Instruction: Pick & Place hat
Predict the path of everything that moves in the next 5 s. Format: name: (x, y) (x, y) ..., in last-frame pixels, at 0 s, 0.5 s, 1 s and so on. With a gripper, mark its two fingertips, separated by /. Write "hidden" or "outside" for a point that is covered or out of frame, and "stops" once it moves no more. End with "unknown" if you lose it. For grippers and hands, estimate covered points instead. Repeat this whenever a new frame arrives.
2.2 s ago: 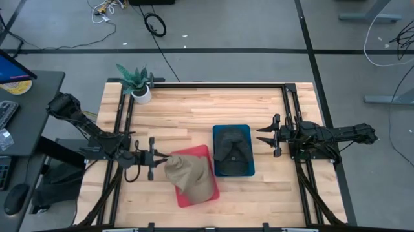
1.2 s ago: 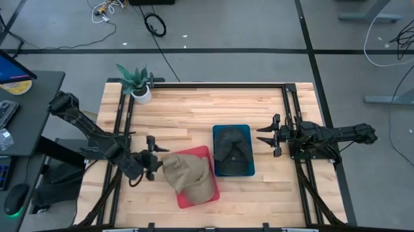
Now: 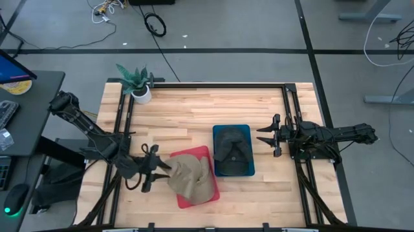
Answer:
beige cap: (191, 179) (194, 180) (196, 181) (198, 181) (198, 179) (197, 180) (197, 180) (198, 180) (198, 180) (200, 182) (208, 188)
red tray: (195, 177) (196, 178) (197, 180) (197, 180) (197, 180) (197, 180) (198, 180) (198, 179) (199, 179) (202, 181) (209, 188)
robot's left gripper: (171, 169)/(169, 177) (175, 185)/(174, 188) (183, 181)/(183, 182) (187, 162)/(187, 162) (193, 157)/(193, 157) (194, 181)/(194, 181) (187, 183)/(187, 183) (191, 182)/(191, 185) (187, 187)/(183, 196) (179, 172)/(179, 177) (189, 181)/(189, 186)

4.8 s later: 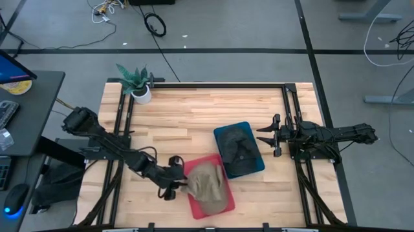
beige cap: (206, 187) (210, 189) (211, 190) (213, 191) (215, 191) (211, 188) (202, 182) (196, 180) stops
red tray: (207, 186) (211, 189) (212, 190) (215, 190) (216, 190) (211, 188) (201, 182) (197, 180) stops
robot's left gripper: (187, 180)/(187, 185) (191, 180)/(191, 185) (183, 185)/(182, 190) (191, 190)/(190, 195) (194, 182)/(193, 187) (192, 175)/(192, 179) (187, 160)/(187, 161) (185, 151)/(185, 152) (181, 156)/(181, 156) (177, 167)/(177, 168) (176, 178)/(174, 181)

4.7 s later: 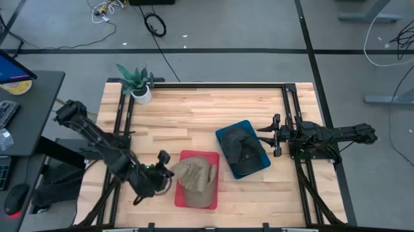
beige cap: (195, 180) (195, 180) (196, 180) (196, 180) (195, 180) (195, 180) (196, 180) (197, 179) (199, 176) (199, 174) (199, 172)
robot's left gripper: (175, 173)/(174, 174) (179, 178)/(175, 184) (185, 174)/(181, 179) (185, 184)/(182, 188) (189, 181)/(185, 187) (189, 182)/(189, 183) (199, 179)/(198, 180) (203, 164)/(202, 164) (205, 151)/(205, 152) (207, 145)/(207, 145) (206, 141)/(207, 142)

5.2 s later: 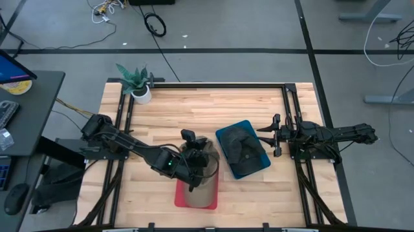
beige cap: (199, 171) (199, 174) (199, 177) (198, 179) (199, 182) stops
robot's left gripper: (206, 139)/(206, 139) (200, 143)/(201, 143) (198, 170)/(198, 171) (201, 181)/(201, 183) (197, 186)/(196, 187) (200, 190)/(199, 192) (198, 184)/(196, 192) (199, 180)/(195, 190) (205, 177)/(199, 187) (200, 162)/(195, 172) (168, 135)/(167, 145)

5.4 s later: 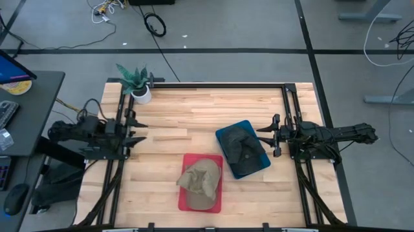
robot's left gripper: (148, 127)/(147, 138) (153, 131)/(152, 142) (161, 143)/(158, 152) stops

